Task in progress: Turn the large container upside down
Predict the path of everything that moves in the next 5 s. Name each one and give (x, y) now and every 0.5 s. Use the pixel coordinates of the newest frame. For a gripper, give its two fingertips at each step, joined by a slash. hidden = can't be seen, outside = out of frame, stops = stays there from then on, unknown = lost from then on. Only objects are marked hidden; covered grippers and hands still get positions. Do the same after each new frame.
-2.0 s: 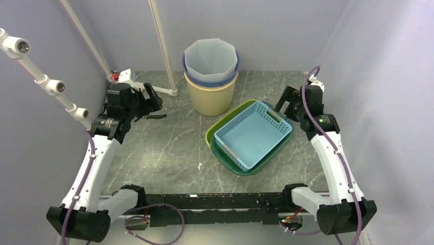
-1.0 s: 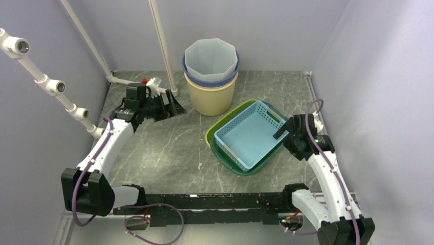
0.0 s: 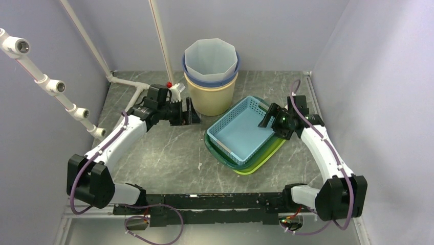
light blue perforated basket: (245, 131) (243, 129) (241, 129) (236, 132) (232, 131) (234, 134) (234, 131) (235, 130) (233, 130) (232, 129) (230, 127)
translucent teal tub: (243, 133) (241, 131) (239, 135) (236, 140) (235, 142) (235, 143) (235, 143) (235, 143) (236, 143) (235, 143) (228, 143)
lime green tub: (248, 139) (245, 138) (240, 138) (237, 141) (236, 144) (235, 144) (235, 144) (235, 144) (236, 144) (234, 144) (226, 141)
robot's left gripper: (189, 123)/(202, 122) (200, 129)/(212, 129) (197, 129)/(211, 129) (190, 126)/(206, 128) (202, 132)/(212, 134) (205, 130)/(217, 134) (208, 130)/(213, 131) (211, 132)/(211, 132) (211, 135)/(211, 135) (209, 133)/(209, 133) (206, 130)/(206, 130)
robot's right gripper: (259, 126)/(274, 134) (259, 130)/(266, 136) (264, 134)/(264, 134) (260, 136)/(260, 136) (257, 135)/(257, 135) (260, 137)/(260, 137) (261, 133)/(261, 133) (260, 128)/(265, 130) (277, 124)/(292, 132) (261, 137)/(275, 148) (251, 153)/(261, 156)

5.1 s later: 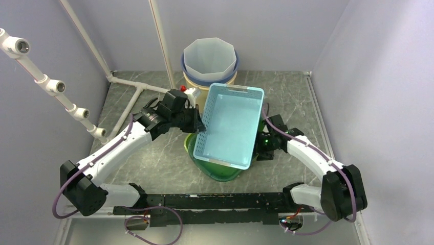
light blue perforated basket: (229, 126) (221, 119) (219, 116) (221, 109) (227, 103) (227, 103) (229, 102) (231, 100) (232, 99) (234, 99) (244, 99)
translucent teal tub: (227, 143) (211, 154) stops
lime green tub: (224, 141) (207, 151) stops
white octagonal bin: (210, 62) (207, 60) (207, 60) (208, 59) (209, 58) (208, 56) (207, 55) stops
dark blue bucket: (210, 70) (208, 68) (208, 68) (209, 67) (209, 65) (209, 64) stops
cream bucket: (210, 87) (208, 85) (208, 85) (209, 84) (209, 82) stops
robot's left gripper: (205, 129)/(205, 129) (196, 124)/(196, 124) (194, 124)/(194, 124) (198, 120)/(198, 120) (205, 120)/(206, 120) (208, 121)/(208, 121) (211, 122)/(211, 122) (215, 121)/(215, 121) (217, 120)/(217, 120) (218, 122)/(218, 122) (220, 126)/(226, 121)
robot's right gripper: (247, 156)/(257, 159) (233, 161)/(241, 163) (237, 146)/(254, 151) (263, 136)/(276, 145) (252, 145)/(262, 146) (242, 135)/(248, 134) (237, 132)/(243, 131) (237, 127)/(241, 127) (237, 124)/(240, 124) (242, 123)/(243, 123) (246, 124)/(248, 124)

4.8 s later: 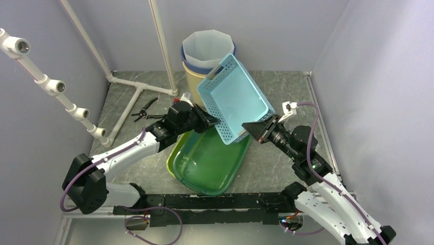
light blue perforated basket: (236, 99) (254, 99) (266, 100) (271, 102) (276, 105) (276, 105) (275, 104) (280, 108) (283, 111) stops
robot's left gripper: (219, 122)/(220, 121) (219, 127)/(230, 119) (221, 127)/(233, 123) (215, 129)/(230, 128) (206, 134)/(222, 135) (188, 133)/(207, 134) (171, 134)/(191, 137) (165, 139)/(184, 141) (164, 140)/(183, 142) (159, 139)/(178, 142) (158, 140)/(177, 143)
robot's right gripper: (244, 123)/(245, 123) (254, 124)/(256, 124) (271, 121)/(273, 122) (281, 120)/(284, 121) (276, 124)/(278, 123) (270, 126)/(272, 125) (267, 128)/(269, 126) (270, 133)/(272, 130) (268, 139)/(274, 133) (263, 127)/(281, 136) (270, 127)/(281, 143)

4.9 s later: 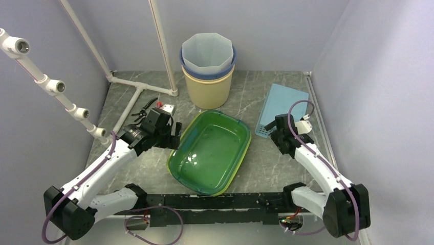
light blue perforated basket: (282, 112) (283, 111) (284, 109) (284, 108) (283, 108) (276, 108) (272, 108) (274, 106) (277, 98) stops
robot's left gripper: (158, 140)/(177, 143) (159, 140)/(178, 144) (159, 140)/(178, 144) (160, 137)/(179, 142) (195, 110)/(212, 118) (219, 110)/(236, 119) (208, 109)/(226, 117) (184, 109)/(204, 115) (175, 110)/(196, 115) (173, 109)/(194, 113) (171, 109)/(192, 112)
robot's right gripper: (270, 128)/(280, 144) (280, 117)/(291, 130) (278, 117)/(292, 127) (293, 105)/(310, 116) (293, 111)/(309, 122) (275, 119)/(286, 130) (258, 112)/(275, 109) (256, 122)/(267, 108) (255, 103)/(269, 94) (248, 89)/(263, 88) (252, 84)/(268, 84)

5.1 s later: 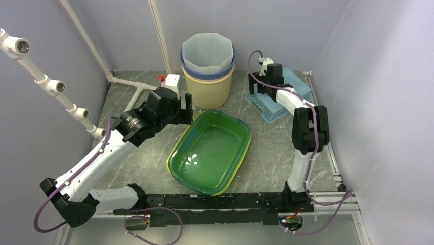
light blue perforated basket: (278, 95) (279, 95) (286, 88) (289, 86) (289, 86) (289, 84) (289, 82) stops
robot's left gripper: (171, 110)/(192, 112) (172, 111)/(193, 113) (175, 111)/(196, 114) (176, 111)/(197, 113) (176, 111)/(196, 114) (178, 114)/(198, 116) (178, 114)/(198, 116) (177, 118)/(198, 120) (170, 133)/(190, 133) (165, 134)/(185, 133) (164, 134)/(185, 133)
robot's right gripper: (250, 89)/(266, 86) (256, 96)/(270, 87) (262, 84)/(277, 81) (263, 77)/(278, 77) (270, 84)/(286, 90) (263, 94)/(275, 103) (264, 84)/(276, 93) (266, 86)/(279, 94) (266, 89)/(280, 97) (255, 74)/(272, 77) (266, 78)/(282, 77)

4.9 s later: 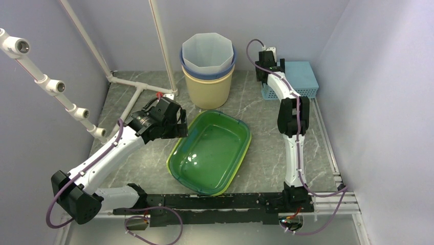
translucent teal tub: (210, 152) (210, 152) (210, 152) (210, 152) (210, 152) (210, 152) (209, 152) (208, 152) (208, 151) (207, 148) (204, 139)
robot's left gripper: (164, 134)/(185, 133) (164, 134)/(184, 133) (165, 135)/(185, 134) (161, 134)/(181, 132) (171, 141)/(189, 139) (176, 143)/(192, 142) (180, 143)/(193, 143) (182, 144)/(192, 144) (184, 145)/(188, 145) (181, 145)/(186, 145) (176, 141)/(193, 140)
robot's right gripper: (265, 78)/(282, 77) (268, 76)/(285, 75) (266, 82)/(283, 80) (256, 78)/(273, 82) (246, 124)/(255, 131) (240, 132)/(247, 139) (241, 134)/(247, 141) (240, 140)/(246, 147) (236, 138)/(240, 144) (235, 138)/(235, 138) (234, 131)/(235, 131)

